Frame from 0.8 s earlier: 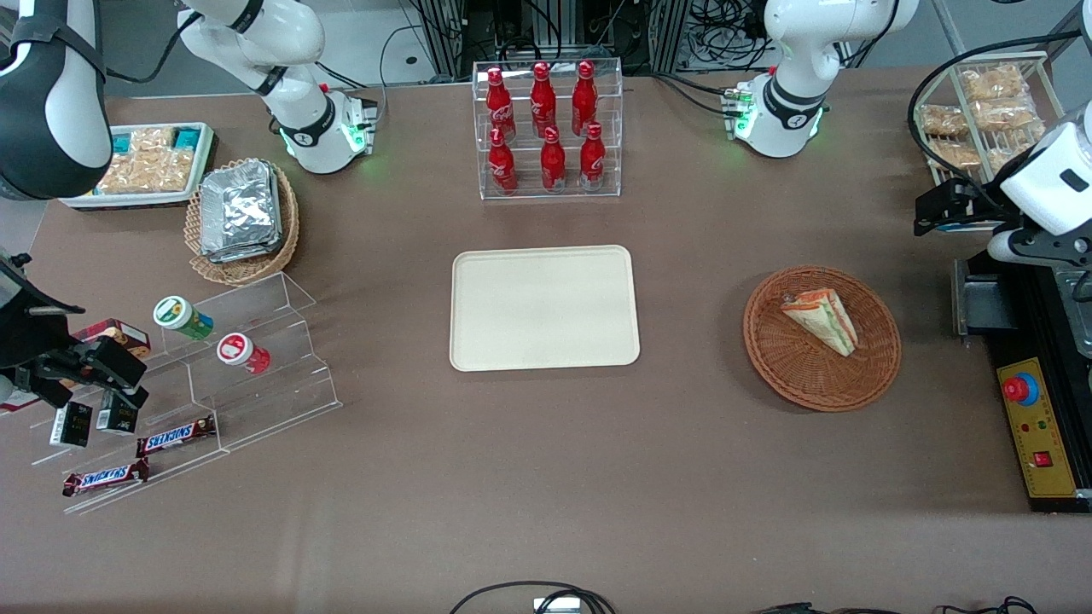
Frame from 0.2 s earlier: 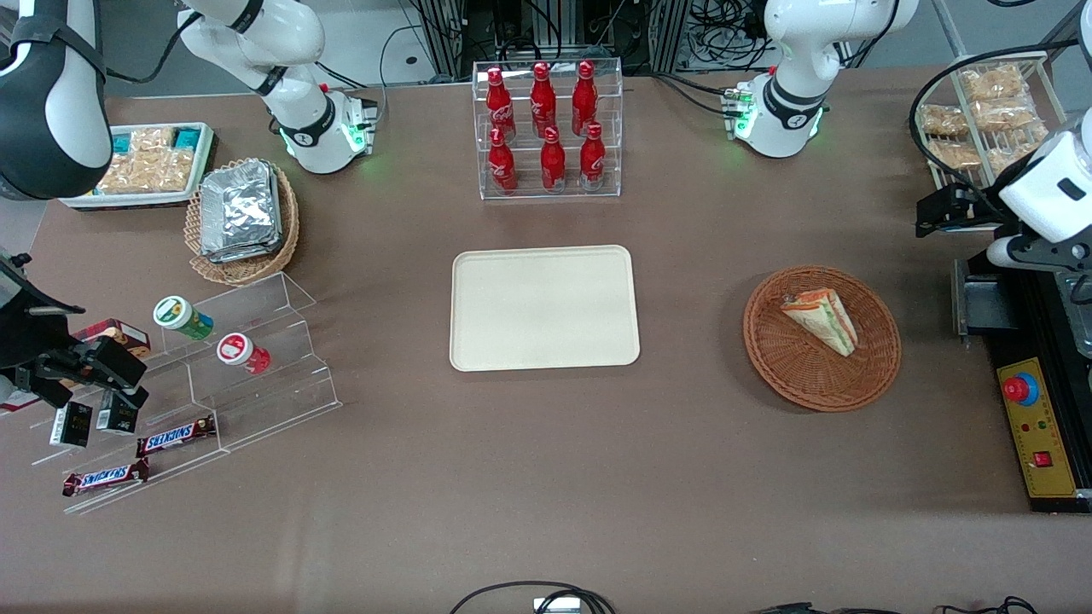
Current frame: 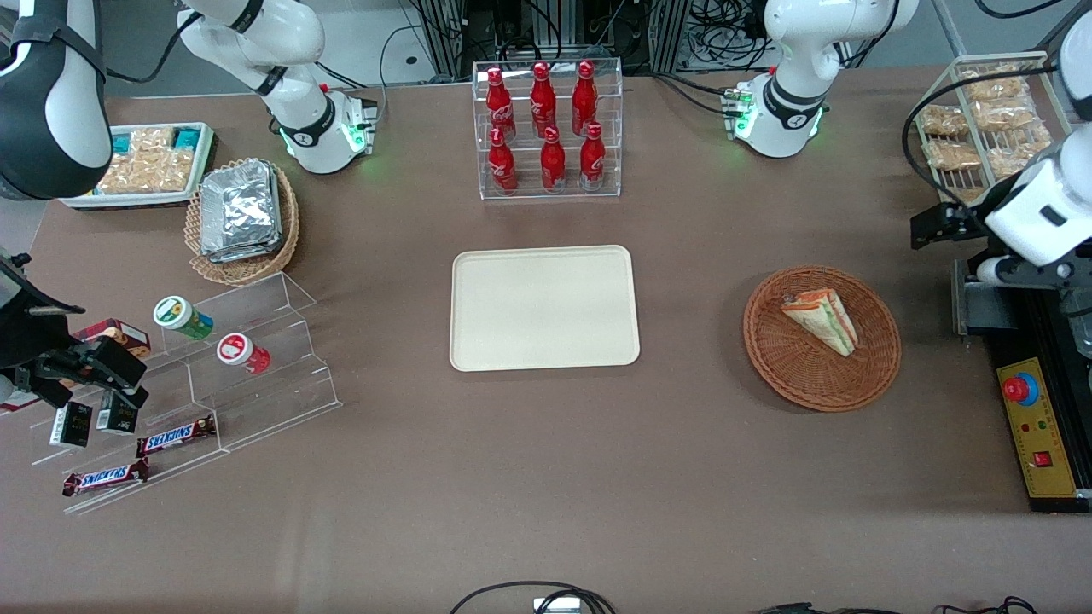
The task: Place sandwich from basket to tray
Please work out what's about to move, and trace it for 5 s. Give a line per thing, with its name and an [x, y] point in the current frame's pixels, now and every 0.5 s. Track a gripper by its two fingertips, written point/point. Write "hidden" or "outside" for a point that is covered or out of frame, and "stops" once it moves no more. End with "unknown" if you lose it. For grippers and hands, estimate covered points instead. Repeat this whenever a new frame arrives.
wrapped triangular sandwich: [822, 319] [822, 319] [822, 319] [822, 319] [822, 319] [824, 319] [829, 318] [873, 317] [810, 319] [742, 308] [675, 297]
gripper: [915, 245]/[986, 247] [868, 294]/[925, 283] [837, 317]/[881, 295] [822, 323]/[860, 297] [807, 328]/[839, 301] [804, 324]/[828, 305] [819, 315]/[831, 306] [863, 310]/[872, 304] [802, 307]/[813, 304] [715, 281]/[727, 280] [651, 257]/[662, 258]

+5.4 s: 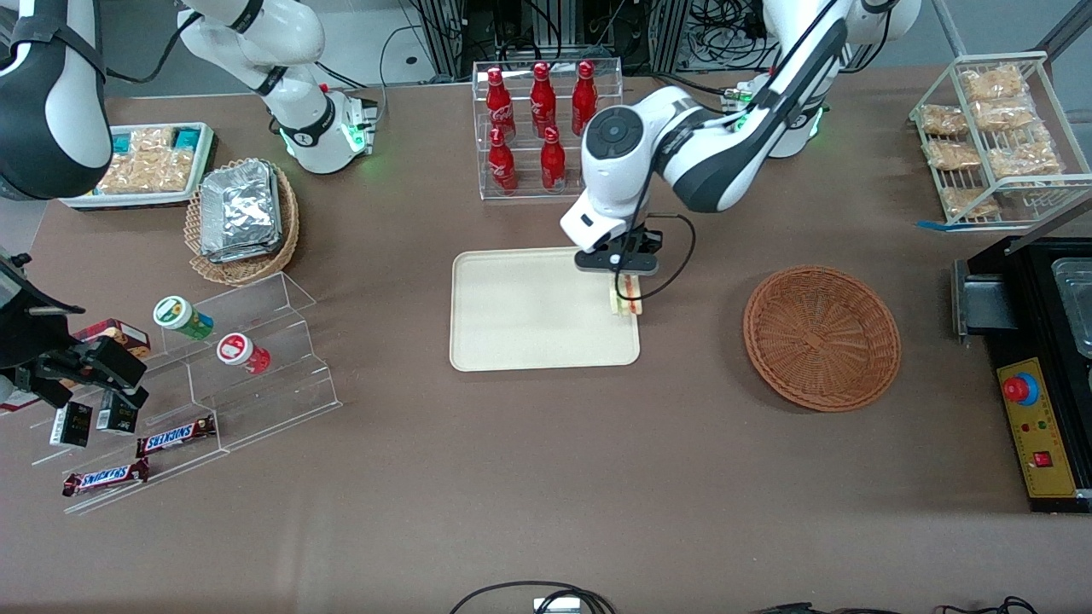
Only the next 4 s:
wrapped triangular sandwich: [626, 288] [609, 289] [592, 290] stops
gripper: [617, 262]/[627, 262] [591, 277]/[600, 278] [583, 278]/[592, 279] [575, 280]/[596, 279] [562, 308]/[608, 300] [633, 358]/[681, 336] [718, 364]/[770, 335] [783, 347]/[843, 322] [884, 295]/[952, 279]

